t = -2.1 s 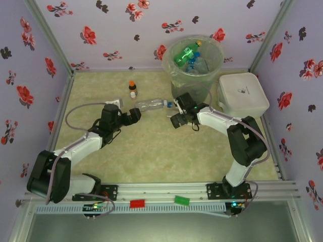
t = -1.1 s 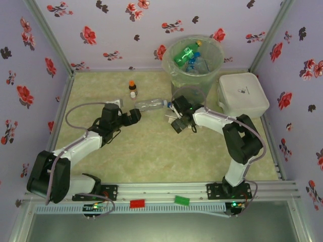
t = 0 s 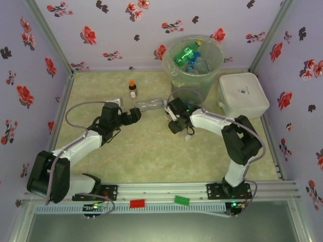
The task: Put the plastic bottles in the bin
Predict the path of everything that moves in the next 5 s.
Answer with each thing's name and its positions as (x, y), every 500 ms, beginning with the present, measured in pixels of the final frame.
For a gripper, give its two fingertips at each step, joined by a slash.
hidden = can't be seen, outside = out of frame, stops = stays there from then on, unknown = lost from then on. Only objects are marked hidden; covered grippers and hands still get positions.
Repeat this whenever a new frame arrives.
clear square bottle with pale label: (177, 124) (175, 111) (194, 77) (211, 44) (207, 51) (207, 58) (209, 59) stops
robot's left gripper: (123, 115)/(138, 111) (123, 112)/(137, 107) (124, 114)/(139, 110) (124, 117)/(139, 114) (124, 119)/(139, 117) (127, 108)/(143, 107) (140, 96)/(153, 101) (145, 97)/(157, 102) (142, 105)/(154, 110) (142, 108)/(150, 112) (144, 113)/(150, 115)
robot's right gripper: (174, 128)/(181, 123) (172, 115)/(180, 112) (194, 77)/(204, 77) (204, 48)/(214, 49) (201, 52)/(213, 55) (201, 50)/(220, 53) (203, 86)/(222, 89) (197, 107)/(215, 110) (197, 107)/(214, 110) (194, 108)/(211, 112) (191, 111)/(206, 116)

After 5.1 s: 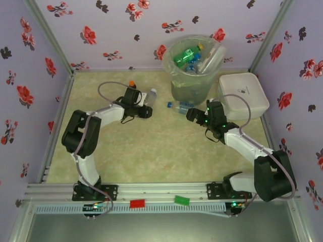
clear bottle with white cap: (148, 103) (152, 65) (171, 27) (182, 44) (189, 52) stops
bottle with blue cap and blue label: (182, 107) (182, 107) (182, 107) (182, 107) (182, 107) (182, 107) (182, 107) (181, 108) (176, 110) (175, 110) (172, 107)
robot's left gripper: (145, 111)/(151, 112) (152, 77)/(158, 78) (169, 40)/(176, 40) (178, 55)/(186, 55) (176, 55)/(192, 55) (152, 66)/(169, 69) (134, 108)/(151, 109) (134, 106)/(150, 104) (135, 104)/(150, 101) (132, 103)/(147, 100) (123, 107)/(138, 103)
robot's right gripper: (190, 113)/(205, 118) (188, 114)/(203, 119) (192, 110)/(207, 114) (193, 113)/(208, 117) (193, 113)/(209, 115) (180, 112)/(196, 109) (179, 115)/(193, 107) (183, 116)/(196, 106) (175, 122)/(188, 112) (177, 116)/(189, 105) (177, 116)/(183, 111)

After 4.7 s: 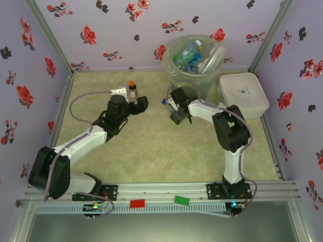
bottle with blue cap and blue label: (175, 110) (171, 105) (172, 81) (189, 56) (196, 55) (194, 59) stops
robot's left gripper: (129, 101)/(144, 98) (120, 109)/(135, 106) (118, 112)/(133, 108) (116, 116)/(132, 114) (115, 117)/(131, 115) (105, 114)/(122, 111) (90, 116)/(106, 109) (82, 117)/(100, 110) (82, 116)/(100, 112) (85, 115)/(103, 113) unknown
robot's right gripper: (177, 118)/(188, 108) (175, 117)/(181, 113) (169, 97)/(176, 94) (196, 63)/(204, 62) (190, 64)/(207, 63) (202, 67)/(223, 67) (208, 112)/(227, 111) (215, 111)/(232, 112) (221, 112)/(238, 117) (221, 110)/(238, 115) unknown

